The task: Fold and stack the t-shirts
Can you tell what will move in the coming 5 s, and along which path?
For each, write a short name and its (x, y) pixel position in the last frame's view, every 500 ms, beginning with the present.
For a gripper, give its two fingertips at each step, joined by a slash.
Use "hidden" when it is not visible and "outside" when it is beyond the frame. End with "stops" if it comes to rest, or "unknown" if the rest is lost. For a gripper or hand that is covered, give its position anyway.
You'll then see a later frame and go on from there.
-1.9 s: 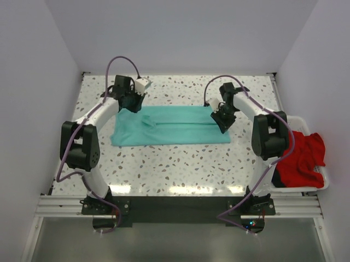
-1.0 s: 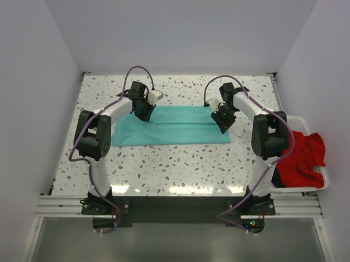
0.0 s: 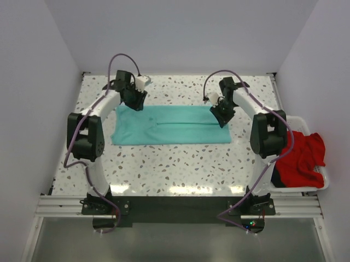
teal t-shirt: (171, 126) (171, 126) (174, 124) (176, 130) (175, 132) (174, 134) (174, 134) (175, 131) (175, 121) stops
robot's left gripper: (138, 106)/(143, 109) (131, 136)/(136, 139) (132, 128)/(136, 131) (136, 90)/(142, 93) (148, 121)/(153, 124) (154, 116)/(159, 120) (152, 117)/(158, 121) (154, 127)/(159, 130) (154, 115)/(158, 117) (140, 96)/(150, 106) (145, 108)/(149, 129)
robot's right gripper: (221, 127)/(223, 126) (215, 124)/(216, 123) (215, 132)/(217, 131) (193, 159)/(194, 156) (197, 155)/(198, 153) (185, 165)/(187, 163) (190, 123)/(192, 121) (193, 127)/(194, 125) (193, 114)/(195, 112) (188, 104)/(200, 94) (193, 122)/(197, 102)

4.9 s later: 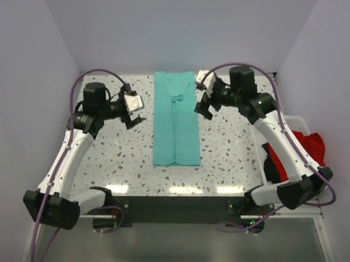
teal t-shirt: (176, 120) (176, 120) (176, 120) (176, 121) (177, 127) (177, 123) (177, 118) (176, 116) stops
robot's left gripper: (140, 97)/(147, 118) (155, 162)/(153, 172) (158, 160)/(156, 166) (158, 161)/(158, 161) (158, 171)/(158, 171) (158, 146)/(158, 146) (159, 124)/(159, 124) (159, 116)/(159, 116) (158, 116)/(158, 116) (148, 91)/(151, 98) (161, 127)/(165, 130)
robot's right gripper: (194, 110)/(202, 90) (200, 170)/(197, 159) (197, 167)/(195, 161) (196, 163)/(196, 163) (198, 170)/(198, 170) (199, 147)/(199, 147) (197, 126)/(197, 126) (195, 117)/(195, 117) (194, 118)/(194, 118) (195, 107)/(197, 98) (179, 132)/(183, 129)

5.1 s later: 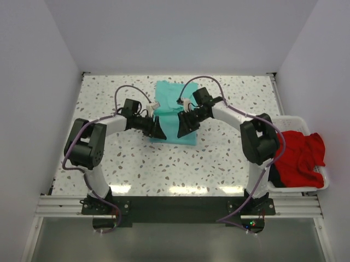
robot's left gripper: (163, 136)/(167, 137) (161, 143)/(163, 141) (157, 145)/(159, 144) (156, 104)/(161, 109) (159, 111)/(163, 118) (162, 109)/(163, 111) (153, 105)/(157, 109) (148, 114)/(151, 123) (154, 142)/(152, 151) (156, 139)/(155, 146) (155, 143)/(155, 143)
robot's right gripper: (178, 137)/(182, 135) (183, 139)/(186, 140) (190, 142)/(193, 142) (193, 114)/(197, 112) (196, 116)/(200, 113) (198, 114)/(200, 112) (197, 112)/(201, 108) (200, 120)/(203, 113) (197, 152)/(197, 145) (195, 149)/(195, 144) (195, 145)/(195, 145)

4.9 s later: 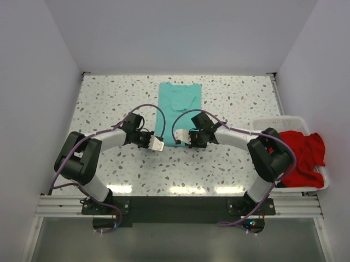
teal t-shirt: (179, 116) (179, 107) (184, 133) (186, 142) (185, 146) (182, 155) (179, 163) (179, 163) (179, 163) (180, 161) (180, 159)
robot's left gripper: (156, 143)/(156, 143) (157, 126)/(157, 126) (153, 154)/(153, 154) (161, 135)/(161, 135) (166, 132)/(166, 132) (157, 154)/(157, 154) (169, 140)/(168, 148) (181, 153)/(180, 161) (180, 159)/(180, 160) (181, 150)/(181, 150) (181, 138)/(181, 138)
robot's right gripper: (195, 145)/(195, 145) (198, 128)/(198, 128) (202, 160)/(202, 160) (208, 148)/(208, 148) (205, 143)/(205, 143) (202, 159)/(202, 156) (190, 135)/(192, 133) (179, 146)/(180, 146) (179, 147)/(180, 147) (178, 149)/(180, 149) (179, 151)/(180, 150)

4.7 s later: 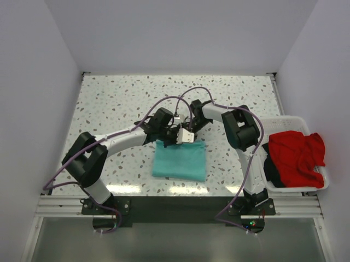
robot's left gripper: (181, 143)/(181, 143) (181, 140)/(181, 140) (180, 141)/(180, 141) (183, 138)/(183, 138) (183, 134)/(182, 140) (175, 140)/(174, 148) (158, 128)/(160, 136) (159, 130)/(161, 137) (160, 134)/(161, 137) (161, 136)/(161, 136) (158, 134)/(158, 134)
robot's right gripper: (179, 150)/(180, 150) (179, 150)/(180, 149) (182, 144)/(183, 143) (181, 146)/(182, 146) (181, 146)/(182, 146) (181, 133)/(184, 128) (199, 134)/(203, 128) (201, 142)/(204, 137) (203, 144)/(205, 140) (205, 142)/(205, 142) (205, 139)/(205, 139)

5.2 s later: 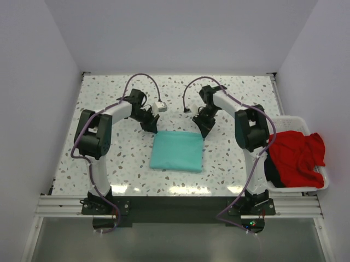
teal t-shirt: (177, 151) (177, 151) (177, 150) (177, 150) (176, 150) (175, 149) (175, 146) (174, 145) (174, 145) (197, 128) (221, 112)
robot's left gripper: (157, 132)/(157, 132) (148, 112)/(156, 123) (165, 159)/(171, 160) (164, 164)/(168, 160) (160, 160)/(165, 158) (167, 135)/(172, 137) (164, 133)/(169, 131) (135, 90)/(149, 95) (123, 99)/(140, 100) (122, 100)/(138, 101) (121, 101)/(137, 102)
robot's right gripper: (204, 137)/(204, 137) (196, 127)/(206, 118) (174, 163)/(183, 165) (179, 165)/(185, 169) (187, 165)/(194, 167) (179, 142)/(186, 143) (187, 132)/(192, 135) (185, 118)/(197, 111) (171, 158)/(181, 145) (193, 140)/(203, 129) (223, 118)/(232, 108)

